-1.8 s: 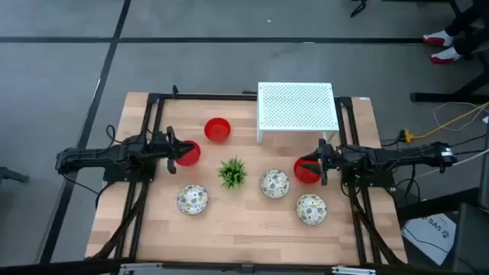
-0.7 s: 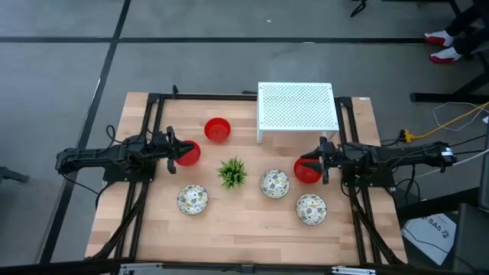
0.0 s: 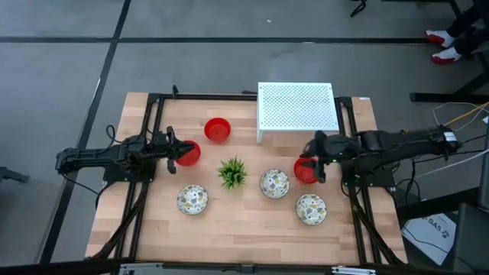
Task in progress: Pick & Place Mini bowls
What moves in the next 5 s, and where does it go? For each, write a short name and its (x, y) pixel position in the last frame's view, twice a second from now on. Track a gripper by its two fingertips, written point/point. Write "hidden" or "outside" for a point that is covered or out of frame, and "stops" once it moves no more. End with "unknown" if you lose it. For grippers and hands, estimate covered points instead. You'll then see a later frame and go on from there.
robot's right gripper: (298, 164)/(299, 157) (278, 187)/(278, 179) (273, 215)/(272, 206) (289, 235)/(287, 227) (309, 256)/(306, 247) (291, 244)/(290, 235) (263, 221)/(266, 214) (266, 206)/(268, 198) (261, 185)/(265, 173) (276, 175)/(285, 164) (292, 177)/(302, 168)

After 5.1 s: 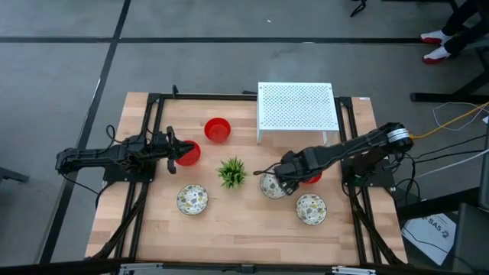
red mini bowl: (307, 170) (307, 170) (307, 170) (307, 170) (307, 170) (307, 172) (307, 173) (308, 170) (290, 157) (281, 127) (286, 95)
robot's right gripper: (291, 180)/(301, 172) (295, 181)/(304, 172) (296, 187)/(305, 178) (296, 189)/(304, 179) (298, 186)/(301, 182) (299, 186)/(299, 185) (299, 186)/(299, 186) (300, 184)/(300, 184) (284, 171)/(284, 171) (275, 140)/(275, 140) (280, 112)/(280, 111)

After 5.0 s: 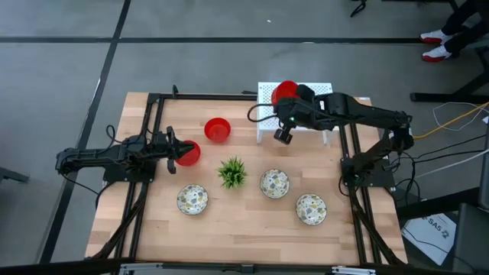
red mini bowl: (286, 95) (298, 84) (320, 83) (321, 86) (321, 89) stops
robot's right gripper: (280, 112)/(280, 111) (290, 99)/(290, 99) (311, 98)/(311, 98) (315, 104)/(315, 104) (313, 102)/(313, 102) (313, 103)/(313, 103) (313, 103)/(316, 100) (309, 98)/(315, 92) (294, 106)/(300, 102) (277, 132)/(281, 126) (280, 168)/(283, 160)

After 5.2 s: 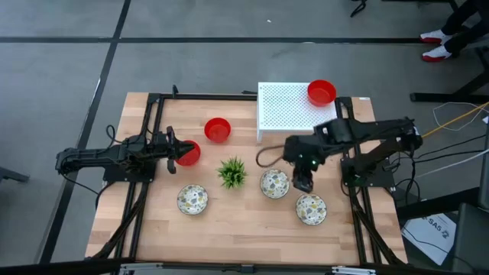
robot's right gripper: (291, 180)/(293, 171) (301, 193)/(304, 184) (307, 210)/(308, 200) (304, 231)/(304, 219) (292, 245)/(292, 234) (291, 234)/(294, 224) (290, 226)/(295, 218) (296, 225)/(302, 217) (294, 220)/(300, 214) (293, 217)/(300, 210) (295, 220)/(302, 214)

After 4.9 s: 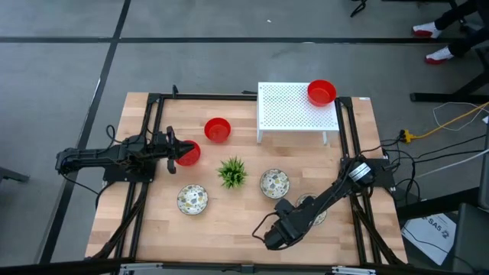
patterned bowl with yellow outside: (311, 209) (311, 209) (309, 208) (304, 209) (299, 211) (289, 209) (279, 202) (260, 188) (239, 172) (230, 148) (240, 115)
robot's right gripper: (295, 220)/(302, 214) (297, 218)/(301, 215) (297, 217)/(298, 217) (293, 220)/(293, 220) (289, 223)/(289, 222) (278, 221)/(278, 220) (270, 216)/(270, 216) (252, 208)/(253, 207) (231, 189)/(231, 188) (224, 161)/(224, 161) (237, 130)/(237, 130)

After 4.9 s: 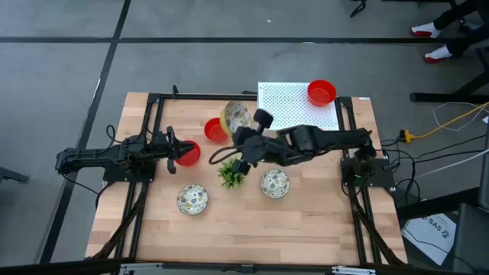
patterned bowl with yellow outside: (235, 119) (257, 98) (276, 81) (276, 77) (275, 83) (276, 89) hidden (277, 98) stops
robot's right gripper: (234, 135)/(234, 134) (254, 114)/(255, 113) (273, 96)/(274, 96) (273, 91)/(274, 91) (269, 92)/(269, 92) (273, 101)/(273, 100) (278, 99)/(279, 99) (277, 109)/(277, 108) (277, 111)/(277, 110) (276, 114)/(277, 110) (268, 105)/(271, 97)

